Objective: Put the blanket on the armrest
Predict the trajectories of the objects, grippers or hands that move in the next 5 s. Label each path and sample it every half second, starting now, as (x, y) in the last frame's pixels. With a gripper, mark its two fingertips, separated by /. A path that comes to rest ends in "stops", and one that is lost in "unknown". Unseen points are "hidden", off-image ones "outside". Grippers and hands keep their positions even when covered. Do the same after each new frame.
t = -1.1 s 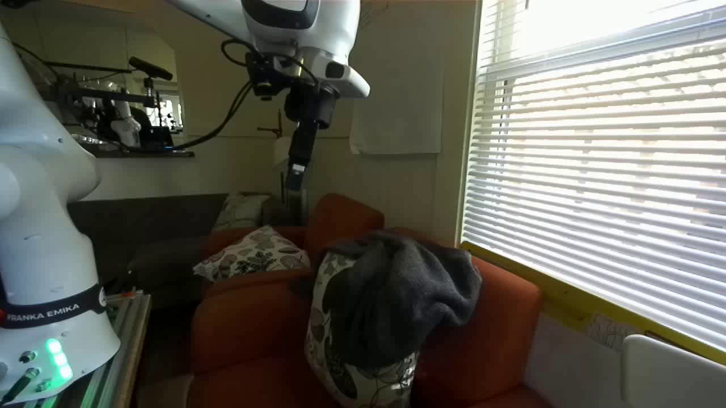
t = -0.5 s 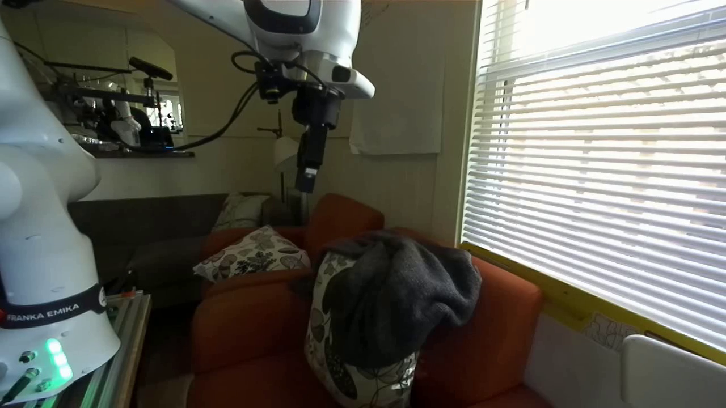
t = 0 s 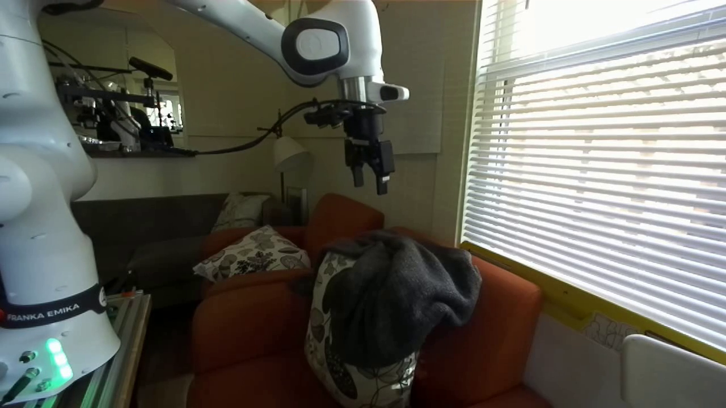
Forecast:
dark grey blanket: (395, 291) (395, 291) (395, 291) (395, 291) (395, 291) (395, 292) (394, 291) (388, 279) (371, 254) (352, 246) (337, 242)
gripper: (384, 194)/(362, 187) (405, 206)/(375, 202) (416, 223)/(384, 218) (419, 231)/(387, 227) (434, 250)/(404, 248) (421, 256)/(408, 255) (411, 251)/(408, 251) (403, 221)/(401, 221) (373, 184)/(371, 184) (345, 175)/(344, 175) (344, 175)/(343, 175)

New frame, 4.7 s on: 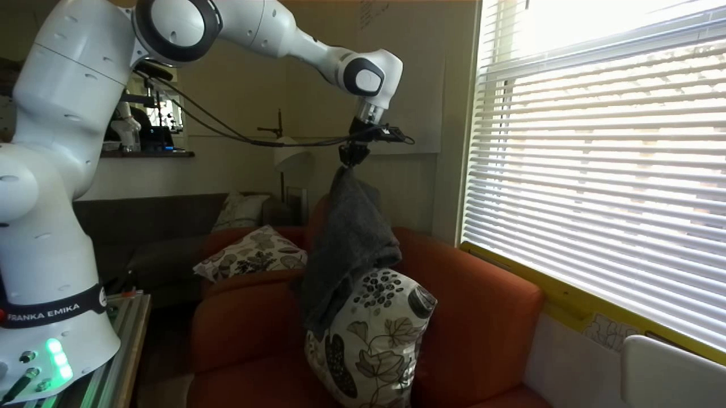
dark grey blanket: (344, 248) (331, 237) (310, 224) (309, 228) (303, 236) (296, 236) (294, 250) (293, 258) stops
gripper: (348, 176)/(346, 176) (331, 164)/(330, 164) (311, 152)/(310, 153) (313, 156)/(312, 157) (296, 176)/(296, 177) (284, 181)/(283, 181) (279, 163)/(277, 167) (296, 150)/(289, 156) (313, 146)/(301, 148) (319, 137)/(302, 136) unknown

